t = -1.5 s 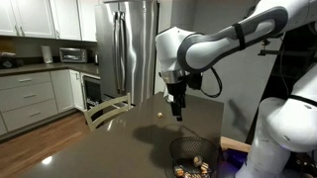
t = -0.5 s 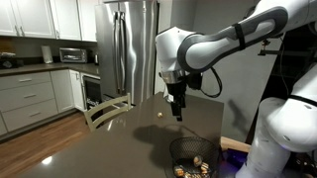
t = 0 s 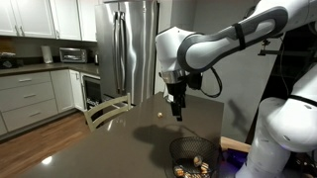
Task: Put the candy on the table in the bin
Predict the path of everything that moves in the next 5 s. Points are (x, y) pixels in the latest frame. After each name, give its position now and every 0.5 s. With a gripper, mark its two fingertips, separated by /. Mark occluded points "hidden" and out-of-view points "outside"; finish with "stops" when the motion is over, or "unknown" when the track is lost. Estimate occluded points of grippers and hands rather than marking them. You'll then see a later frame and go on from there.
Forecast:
gripper: (184, 108)/(180, 120) (186, 101)/(181, 112) (185, 88)/(179, 96) (181, 85)/(174, 92) (180, 87)/(174, 94) (175, 93)/(169, 100) (170, 97)/(164, 103) (169, 97)/(164, 104) (165, 98)/(159, 105) (163, 103)/(157, 108) (163, 107)/(157, 112)

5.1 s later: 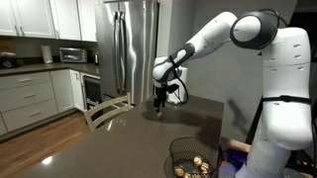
gripper: (163, 107)/(158, 112) (164, 108)/(158, 113) (163, 110)/(157, 115) (161, 113)/(157, 116) (161, 112)/(156, 116) (162, 114)/(158, 117) (161, 116)/(160, 117) (162, 116)/(160, 118) (163, 114)/(159, 118) stops

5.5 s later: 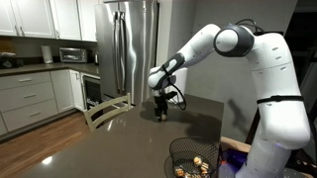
small round gold-wrapped candy: (164, 117) (164, 117) (163, 115) (162, 114) (159, 112) (158, 112) (155, 117) (156, 126) (160, 131) (163, 135) (165, 132)
gripper: (166, 116)/(161, 121) (165, 118)/(162, 120) (165, 118)/(163, 119) (164, 115)/(163, 116) (161, 112)/(160, 114) (159, 113)/(158, 115) (156, 118)/(156, 120) (156, 128)/(157, 130) (161, 133)/(162, 135) (164, 135)/(164, 138) (166, 133)/(167, 135)

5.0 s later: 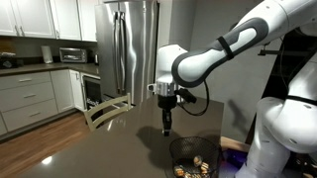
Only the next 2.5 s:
small round gold-wrapped candy: (165, 132) (168, 132) (171, 141) (174, 148) (179, 152) (189, 162)
gripper: (166, 133)/(167, 135) (168, 132)/(169, 135) (171, 142)/(171, 146) (176, 148)/(176, 151) (178, 144)/(177, 152) (179, 138)/(178, 153)

